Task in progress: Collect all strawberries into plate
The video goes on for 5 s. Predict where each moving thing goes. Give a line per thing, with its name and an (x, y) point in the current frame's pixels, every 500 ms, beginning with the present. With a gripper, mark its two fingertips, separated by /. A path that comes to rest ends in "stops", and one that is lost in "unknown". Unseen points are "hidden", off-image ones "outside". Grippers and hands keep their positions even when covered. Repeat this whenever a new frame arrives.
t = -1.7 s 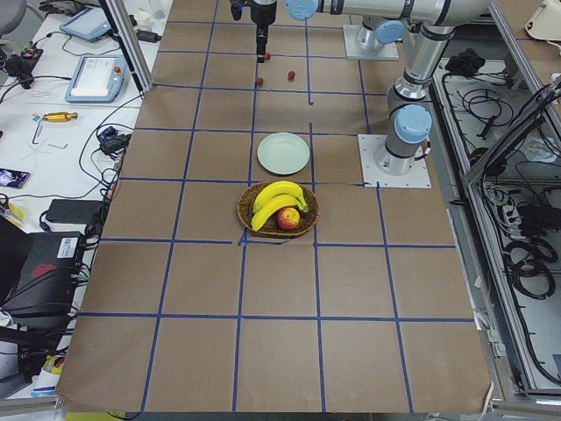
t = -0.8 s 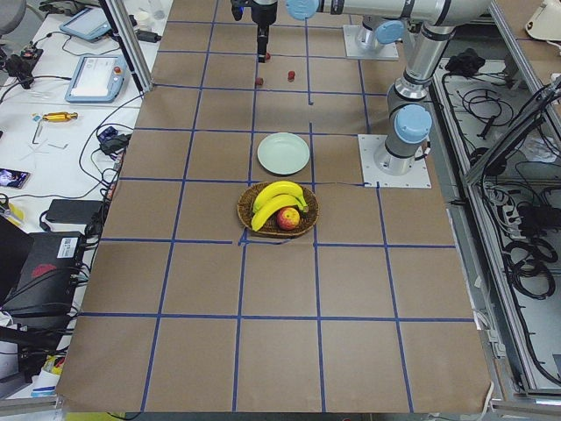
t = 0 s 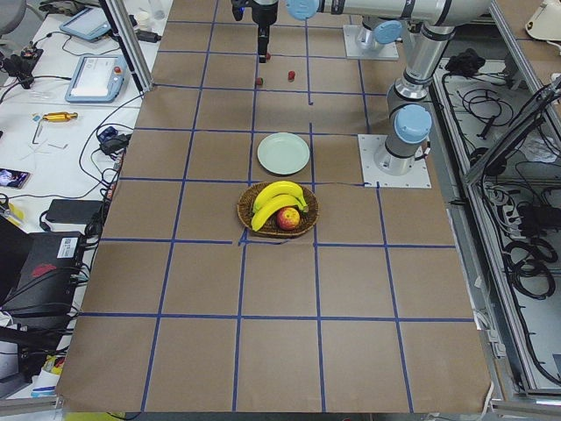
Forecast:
red strawberry: (266, 56) (266, 56) (266, 56) hidden hidden hidden hidden hidden (272, 96) stops
robot's right gripper: (266, 3)/outside (258, 26)/(260, 14) (259, 50)/(261, 38) (266, 60)/(267, 48) (267, 59)/(268, 54) (261, 55)/(261, 51) (258, 63)/(259, 59) (269, 85)/(269, 81) (273, 96)/(274, 90) (269, 90)/(271, 78) (264, 84)/(264, 70)

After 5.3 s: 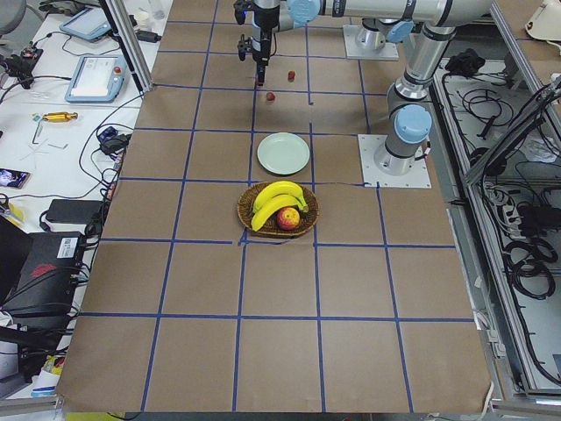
red strawberry: (259, 82) (260, 81) (261, 80) (260, 78) (262, 81) (272, 98) (276, 109) (273, 112) stops
robot's right gripper: (260, 86)/(260, 71) (256, 85)/(256, 72) (260, 85)/(261, 79) (256, 82)/(257, 77) (262, 87)/(263, 84) (275, 105)/(276, 102) (274, 109)/(277, 102) (274, 98)/(277, 88) (282, 84)/(283, 69) (287, 76)/(289, 60) (285, 82)/(288, 68)

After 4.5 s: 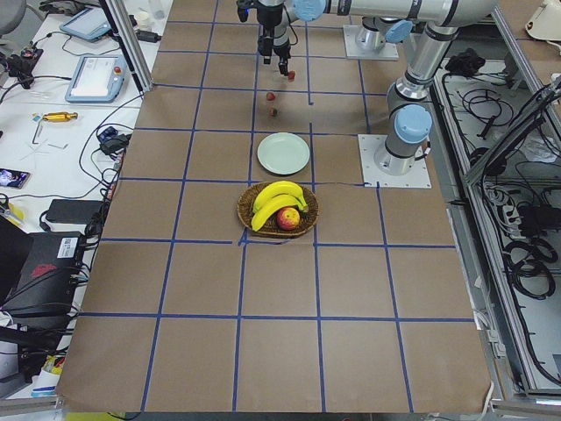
red strawberry: (291, 75) (291, 75) (291, 75) (291, 77) (289, 85) (288, 93) (288, 97) (288, 102) stops
robot's right gripper: (287, 76)/(289, 60) (285, 82)/(288, 68) (288, 81)/(292, 68) (290, 80)/(292, 74) (281, 80)/(283, 74) (285, 98)/(286, 94) (288, 107)/(289, 101) (280, 84)/(282, 75) (273, 36)/(275, 23) (265, 5)/outside outside

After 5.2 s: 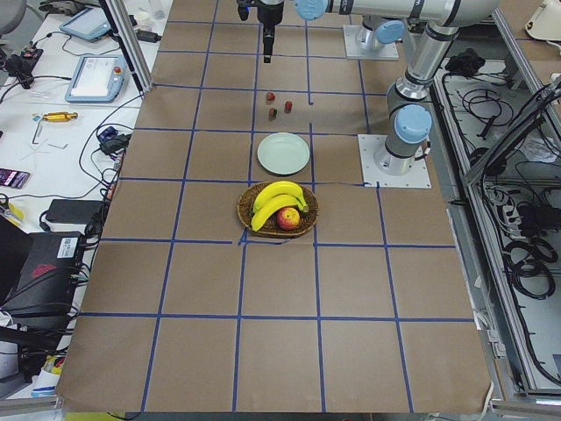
red strawberry: (273, 112) (273, 112) (273, 112) (273, 112) (273, 112) (273, 112) (273, 112) (273, 112) (275, 120) (278, 127) (281, 135)
robot's left gripper: (267, 64)/(267, 47) (267, 64)/(267, 47) (263, 59)/(264, 42) (264, 58)/(265, 42) (267, 69)/(267, 53) (269, 102)/(268, 85) (271, 116)/(271, 102) (272, 119)/(272, 108) (270, 116)/(270, 111) (269, 124)/(270, 119) (280, 137)/(282, 131)

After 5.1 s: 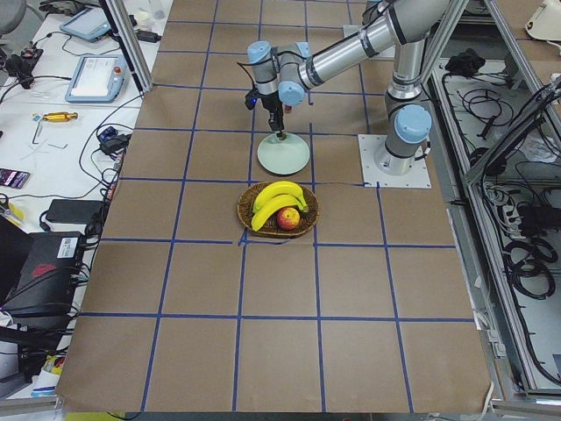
red strawberry: (281, 136) (291, 145) (301, 153) stops
red strawberry: (288, 106) (288, 106) (288, 106) (288, 105) (286, 110) (282, 125) (285, 134) (287, 144) (288, 149) stops
robot's left gripper: (280, 137)/(282, 130) (279, 116)/(280, 104) (286, 107)/(285, 94) (287, 112)/(286, 102) (284, 110)/(284, 105) (280, 129)/(281, 124) (283, 140)/(285, 132) (273, 121)/(273, 106) (270, 105)/(268, 90) (271, 104)/(269, 92) (269, 101)/(269, 96)

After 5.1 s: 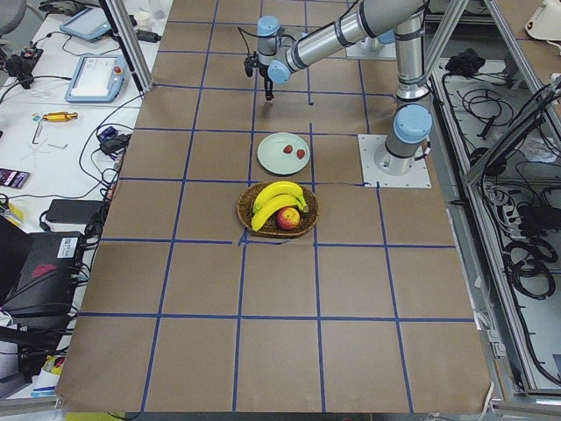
red strawberry: (270, 96) (274, 121) (282, 142) (275, 145) (269, 148) stops
robot's left gripper: (269, 101)/(269, 96) (269, 121)/(270, 116) (282, 146)/(283, 141) (272, 140)/(274, 126) (260, 99)/(264, 83) (258, 56)/(263, 39) (261, 54)/(265, 37) (261, 56)/(265, 40) stops

